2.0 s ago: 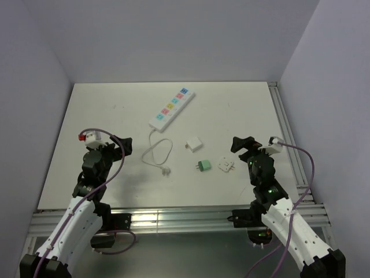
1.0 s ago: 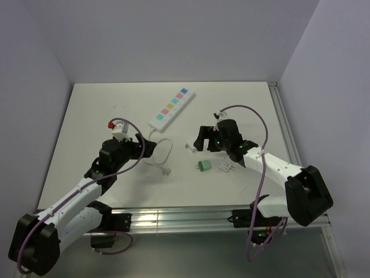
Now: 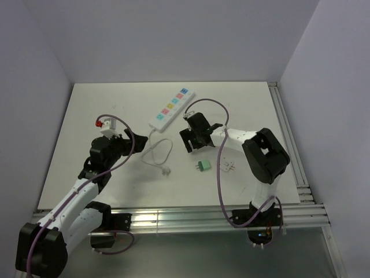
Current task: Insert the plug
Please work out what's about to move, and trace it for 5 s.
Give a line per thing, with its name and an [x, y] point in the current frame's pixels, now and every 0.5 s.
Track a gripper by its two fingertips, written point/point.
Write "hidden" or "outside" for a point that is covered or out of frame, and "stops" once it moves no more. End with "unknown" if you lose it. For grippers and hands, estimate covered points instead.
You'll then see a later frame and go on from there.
white block charger: [194, 144] [190, 146] [182, 149] [172, 153] [166, 155] [164, 155] [164, 154] [164, 153] [166, 156] [168, 158] [169, 159]
robot's left gripper: [132, 140]/[146, 137] [140, 146]/[153, 143] [151, 144]/[161, 141] [160, 148]/[167, 147] [167, 150]/[171, 149] [169, 151]/[172, 150] [170, 152]/[173, 151] [170, 151]/[172, 151] [170, 153]/[171, 154] [168, 154]/[168, 157] [169, 156]/[169, 159]
robot's right gripper: [189, 149]/[202, 142] [190, 150]/[200, 144] [178, 152]/[187, 144] [170, 158]/[178, 148] [167, 162]/[174, 151] [167, 161]/[174, 150] [167, 159]/[175, 148] [167, 159]/[175, 148] [178, 153]/[188, 139] [178, 156]/[181, 148] [176, 157]/[177, 151]

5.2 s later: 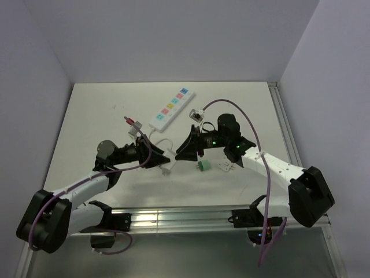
white power strip with colored sockets: [172, 110] [172, 110] [172, 110] [172, 110] [172, 110] [172, 110] [172, 110] [172, 110] [172, 110] [175, 114] [182, 128]
white block charger: [169, 159] [169, 161] [169, 161] [168, 160] [168, 131] [172, 118] [180, 108] [187, 94] [189, 96] [195, 97] [202, 109]
robot's left gripper: [170, 156]/[170, 159] [170, 157]/[170, 160] [170, 153]/[171, 159] [153, 137]/[158, 141] [138, 119]/[147, 113] [139, 121]/[149, 114] [146, 117]/[161, 116] [150, 117]/[165, 120] [154, 120]/[169, 125] [157, 121]/[170, 125] [166, 142]/[179, 147]
robot's right gripper: [175, 158]/[176, 152] [174, 160]/[174, 156] [173, 161]/[174, 157] [174, 159]/[176, 156] [168, 121]/[172, 119] [171, 118]/[176, 115] [189, 101]/[194, 100] [188, 95]/[194, 94] [189, 96]/[195, 95] [196, 93]/[202, 93] [203, 111]/[209, 111]

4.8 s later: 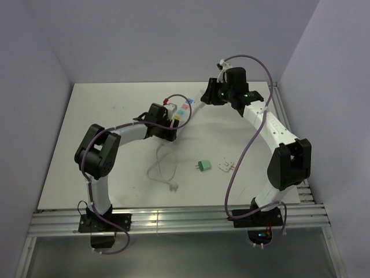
white power strip with colored sockets: [179, 121] [184, 135] stops
white block charger: [201, 99] [202, 119] [198, 124] [182, 136] [176, 140] [175, 141] [174, 141] [174, 141] [174, 142] [174, 144] [174, 145]
robot's left gripper: [162, 133]/[175, 138] [165, 145]/[180, 151] [158, 135]/[174, 139] [141, 143]/[156, 139] [146, 142]/[160, 139] stops
robot's right gripper: [202, 99]/[207, 99] [205, 119]/[211, 119] [197, 123]/[203, 122] [179, 138]/[184, 134] [177, 142]/[181, 138] [175, 142]/[180, 138] stops

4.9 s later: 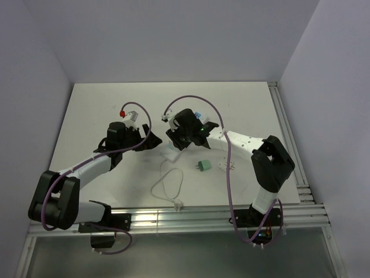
robot's left gripper: [148, 142]/[161, 141] [147, 143]/[161, 140] [148, 140]/[161, 137] [151, 139]/[164, 136] [153, 139]/[167, 137] [155, 138]/[169, 136] [157, 138]/[171, 135] [159, 136]/[172, 134] [158, 136]/[171, 133] [155, 132]/[168, 128] [149, 135]/[163, 132]
robot's right gripper: [175, 145]/[179, 141] [174, 146]/[178, 141] [173, 147]/[178, 142] [172, 146]/[176, 141] [172, 146]/[176, 141] [173, 145]/[177, 140] [173, 145]/[177, 140] [173, 143]/[178, 138] [173, 142]/[179, 136] [170, 140]/[183, 128] [186, 149]/[200, 143]

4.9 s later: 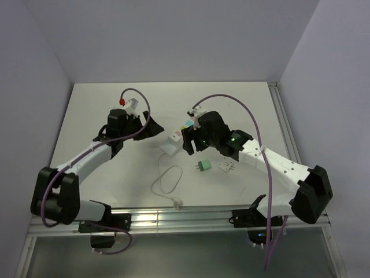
green plug adapter: [203, 166] [203, 166] [203, 166] [203, 166] [203, 166] [203, 166] [197, 161] [195, 155] stops
robot's left gripper: [150, 132]/[163, 129] [155, 153]/[169, 153] [172, 162]/[187, 164] [187, 152]/[200, 164] [192, 158]/[202, 173] [198, 158]/[204, 168] [194, 160]/[198, 167] [192, 151]/[197, 158] [191, 153]/[196, 160] [191, 153]/[196, 160] [188, 148]/[198, 163]
robot's right gripper: [183, 146]/[197, 139] [203, 162]/[216, 161] [199, 160]/[212, 162] [213, 141]/[224, 148] [220, 135]/[230, 143] [226, 136]/[234, 144] [225, 142]/[232, 149] [202, 150]/[208, 155] [195, 147]/[200, 152] [194, 152]/[197, 155] [194, 152]/[197, 154]

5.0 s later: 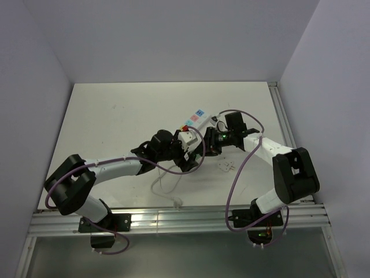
white power strip with colored sockets: [185, 132] [185, 132] [185, 132] [185, 133] [185, 133] [180, 136] [174, 139] stops
white block charger: hidden [174, 140] [174, 140] hidden hidden hidden [159, 148] stops
green plug adapter: [196, 156] [201, 139] [211, 117] [213, 115] [213, 114] [207, 115] [201, 117] [186, 126] [178, 132] [173, 134] [173, 136]
robot's left gripper: [188, 148]/[198, 163] [169, 132]/[184, 143] [165, 129]/[183, 132] [170, 135]/[188, 136] [167, 142]/[181, 141] [156, 145]/[167, 145] [152, 142]/[170, 142] [143, 141]/[157, 138] [135, 140]/[147, 134] [133, 144]/[146, 137] [135, 144]/[147, 138]
robot's right gripper: [194, 152]/[197, 154] [200, 137]/[203, 139] [210, 114]/[214, 116] [215, 112]/[220, 114] [214, 111]/[218, 113] [212, 111]/[216, 113] [197, 112]/[202, 113] [184, 123]/[189, 123] [173, 126]/[178, 128] [173, 128]/[177, 131] [174, 133]/[179, 136]

